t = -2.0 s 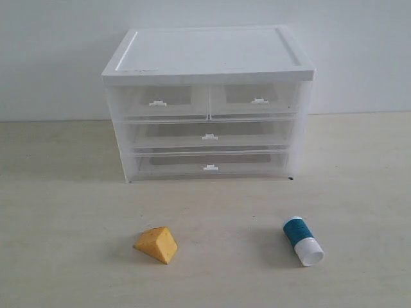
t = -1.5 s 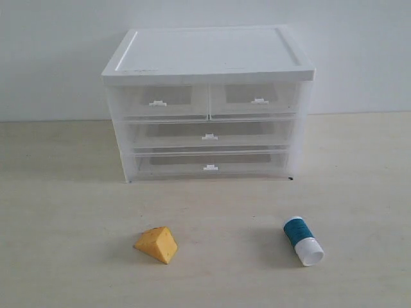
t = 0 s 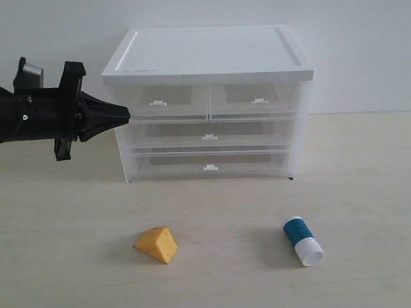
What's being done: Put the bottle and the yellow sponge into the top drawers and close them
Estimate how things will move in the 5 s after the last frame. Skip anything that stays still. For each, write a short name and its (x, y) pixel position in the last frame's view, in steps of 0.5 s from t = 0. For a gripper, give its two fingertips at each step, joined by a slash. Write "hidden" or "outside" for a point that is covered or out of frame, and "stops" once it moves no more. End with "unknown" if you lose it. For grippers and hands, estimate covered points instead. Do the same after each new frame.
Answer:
robot's left gripper: (131, 115)/(132, 114) (143, 111)/(143, 110) (144, 111)/(144, 110) (144, 111)/(144, 110) (143, 112)/(143, 110) (142, 105)/(142, 104) (143, 106)/(151, 86) stops
robot's right gripper: outside outside outside outside outside (271, 95)/(271, 95) (269, 83)/(271, 107) (274, 83)/(278, 106) (260, 86)/(261, 109) (260, 100)/(260, 101) (254, 108)/(254, 109)

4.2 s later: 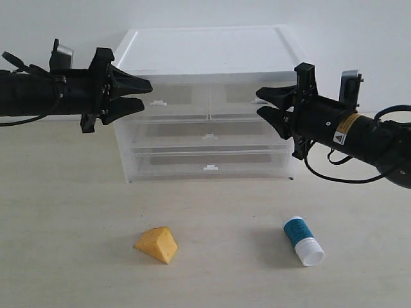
small clear drawer: (254, 99) (252, 99) (250, 105) (255, 117) (257, 125) (257, 132) (258, 137) stops
robot's right gripper: (260, 91)/(261, 106) (257, 101)/(257, 101) (254, 113)/(254, 114) (259, 131)/(259, 131) (261, 143)/(261, 144) (257, 140)/(260, 150) (240, 158)/(251, 180) (239, 190)/(255, 206) (258, 216)/(282, 218) (283, 231)/(312, 218) (281, 244)/(309, 231)

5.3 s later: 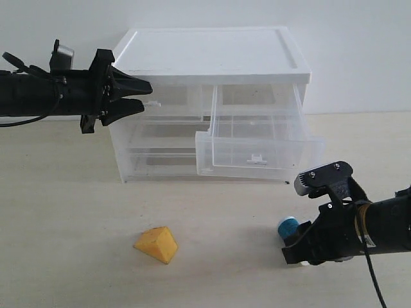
white bottle with teal label: (297, 241) (289, 184) (280, 127) (272, 71) (266, 92) (260, 114) (254, 135) (260, 124) (263, 117) (263, 117) (262, 112)
small clear drawer: (258, 137) (258, 137) (258, 137) (258, 137) (258, 137) (258, 137) (258, 137) (261, 124) (263, 116) (263, 116) (262, 113)
robot's right gripper: (287, 244)/(304, 236) (274, 262)/(291, 253) (222, 127)/(235, 124) (260, 71)/(279, 75) (242, 91)/(272, 96) (230, 90)/(260, 96) (251, 162)/(282, 164) (256, 114)/(288, 114) (236, 135)/(265, 137) (267, 143)/(300, 141) (255, 132)/(286, 132)

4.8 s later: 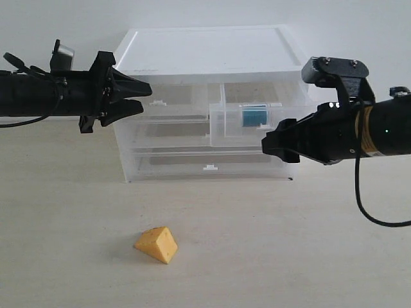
white bottle with teal label: (263, 117) (260, 106) hidden (254, 92) (254, 92) (254, 92) (254, 92) hidden hidden hidden hidden
small clear drawer: (263, 116) (260, 108) (256, 102) stops
robot's left gripper: (144, 107)/(153, 88) (144, 107)/(153, 88) (144, 107)/(153, 88) (144, 107)/(153, 88) (144, 107)/(154, 89) (144, 108)/(154, 90) (144, 110)/(154, 94) (149, 114)/(158, 95) (159, 113)/(164, 93) (161, 111)/(165, 92) (162, 107)/(163, 104)
robot's right gripper: (261, 146)/(292, 144) (249, 114)/(279, 114) (240, 96)/(269, 99) (236, 96)/(264, 97) (250, 92)/(273, 93) (254, 97)/(284, 96) (245, 97)/(273, 97) (241, 100)/(269, 100) stops

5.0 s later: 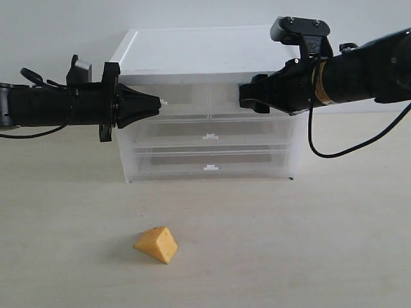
small clear drawer: (254, 99) (256, 99) (252, 100) (249, 101) (244, 100) (235, 99) (232, 99) (232, 99) (230, 99) stops
small clear drawer: (162, 101) (163, 101) (159, 106) (155, 111) (153, 112) (142, 109) (139, 112) (135, 128) (128, 137) (127, 138) (125, 138)
white plastic drawer cabinet: (209, 103) (210, 103) (205, 105) (200, 107) (196, 106) (189, 103) (186, 103) (186, 103) (184, 103) stops
robot's left gripper: (162, 107)/(163, 104) (163, 107)/(163, 104) (158, 116)/(159, 114) (154, 124)/(155, 121) (153, 124)/(154, 122) (145, 122)/(146, 120) (140, 126)/(141, 124) (136, 154)/(137, 152) (142, 169)/(147, 152) (141, 198)/(150, 182) (127, 249)/(145, 260)
robot's right gripper: (241, 101)/(269, 99) (242, 100)/(269, 99) (241, 101)/(269, 99) (235, 103)/(263, 101) (226, 100)/(255, 100) (214, 93)/(241, 99) (212, 92)/(239, 97) (211, 92)/(239, 97) (209, 92)/(237, 97) (209, 93)/(236, 98) (208, 96)/(235, 98)

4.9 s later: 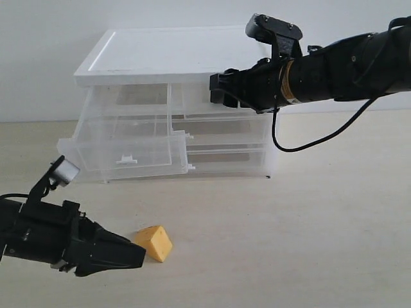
yellow sponge wedge: (152, 243) (152, 243) (154, 244) (154, 244) (154, 244) (154, 244) (154, 244) (154, 244) (156, 240) (123, 200) (93, 92)
small clear drawer: (127, 138) (120, 138) (116, 139) stops
robot's left gripper: (131, 251)/(147, 260) (125, 243)/(144, 254) (125, 241)/(145, 250) (114, 265)/(135, 272) (67, 272)/(90, 265) (66, 265)/(90, 256) (71, 262)/(94, 253) (69, 264)/(92, 255) stops
robot's right gripper: (208, 95)/(236, 98) (203, 99)/(230, 101) (212, 89)/(237, 97) (212, 135)/(236, 137) (209, 224)/(228, 203) (168, 236)/(189, 207) (154, 234)/(176, 210) (136, 240)/(158, 214) (148, 248)/(163, 230) (110, 241)/(125, 227) (85, 91)/(106, 82)

